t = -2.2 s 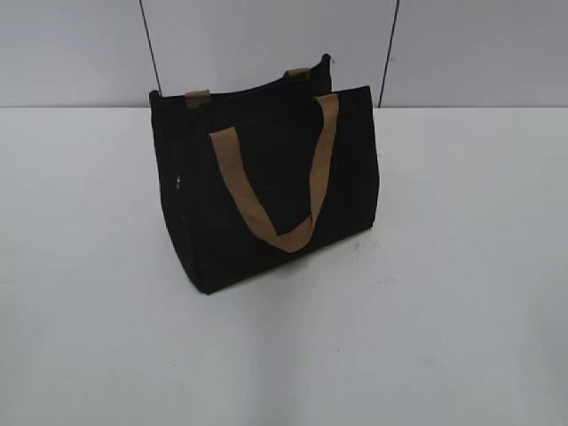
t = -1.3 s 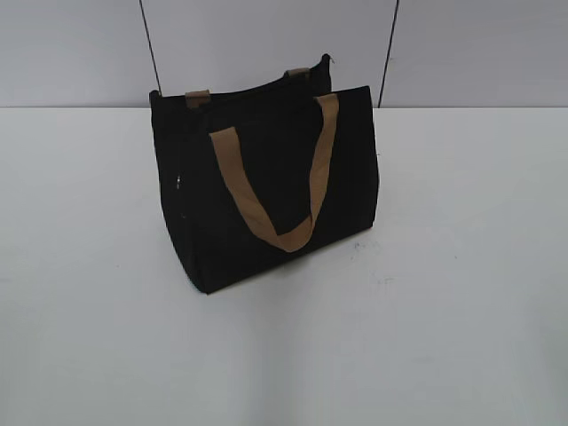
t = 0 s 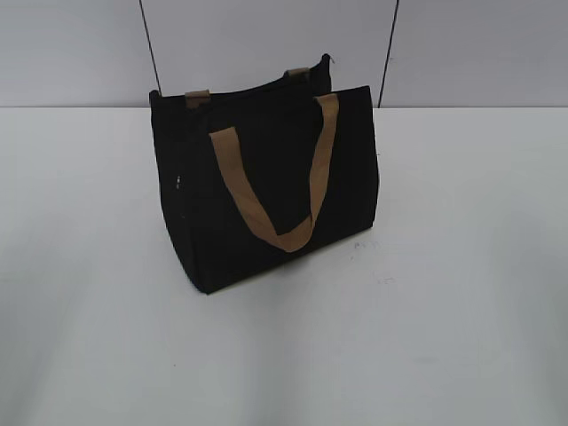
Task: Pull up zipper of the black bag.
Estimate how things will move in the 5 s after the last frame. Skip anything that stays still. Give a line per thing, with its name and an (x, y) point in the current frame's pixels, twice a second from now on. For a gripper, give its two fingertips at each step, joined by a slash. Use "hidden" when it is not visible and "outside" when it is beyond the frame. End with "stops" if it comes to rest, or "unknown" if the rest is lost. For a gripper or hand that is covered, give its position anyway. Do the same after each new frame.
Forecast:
metal ring zipper pull: (178, 183) (178, 183) (178, 183) (175, 176) (164, 151) (152, 126) (152, 108) (179, 114) stops
robot's left gripper: outside (32, 172)/(61, 207) (121, 198)/(137, 232) (156, 198)/(170, 223) (179, 187)/(194, 209) (181, 189)/(182, 190) (145, 135)/(146, 136) (131, 119)/(133, 121) stops
robot's right gripper: outside outside outside outside outside outside outside (238, 22)/(272, 12) (180, 85)/(196, 68) (178, 120)/(195, 104) (180, 126)/(194, 112)

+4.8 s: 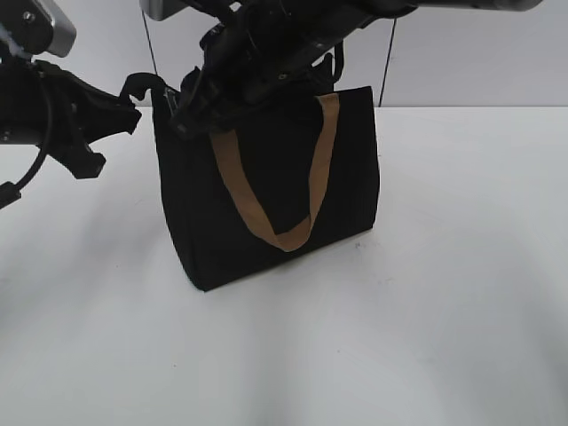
metal ring zipper pull: (178, 113) (179, 112) (182, 114) (186, 101) (185, 100) (185, 99) (185, 99) (187, 98) (191, 93) (200, 90) (249, 81)
robot's left gripper: (132, 115)/(133, 117) (133, 112)/(134, 114) (126, 98)/(128, 99) (137, 60)/(138, 62) (137, 58)/(138, 59) (137, 58)/(139, 60) (138, 59)/(139, 60) (137, 59)/(138, 60) (133, 79)/(134, 80) (118, 141)/(119, 142) (97, 162)/(98, 163)
robot's right gripper: (180, 127)/(195, 113) (179, 116)/(194, 103) (191, 74)/(207, 60) (197, 88)/(211, 73) (199, 105)/(208, 85) (196, 108)/(205, 89) (187, 113)/(195, 94) (206, 107)/(207, 104) (211, 103)/(211, 103) (214, 96)/(214, 96) (265, 87)/(265, 87)

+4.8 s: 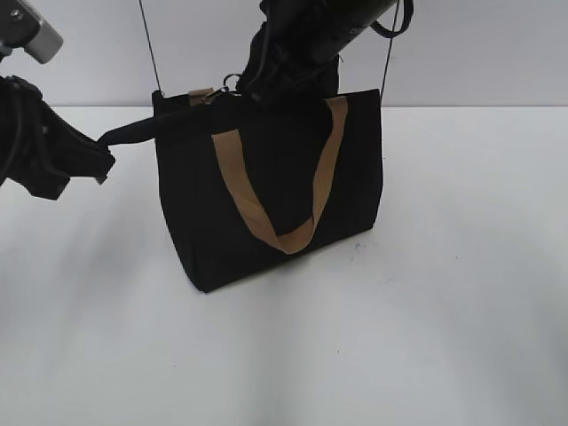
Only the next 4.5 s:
metal ring zipper pull: (225, 88) (292, 69) (319, 66) (311, 86) stops
robot's left gripper: (106, 162)/(107, 164) (81, 163)/(82, 164) (83, 160)/(84, 161) (60, 139)/(96, 157) outside outside outside outside stops
robot's right gripper: (251, 87)/(251, 87) (326, 69)/(326, 69) (349, 62)/(350, 61) (375, 43)/(405, 21) (532, 45)/outside outside outside stops

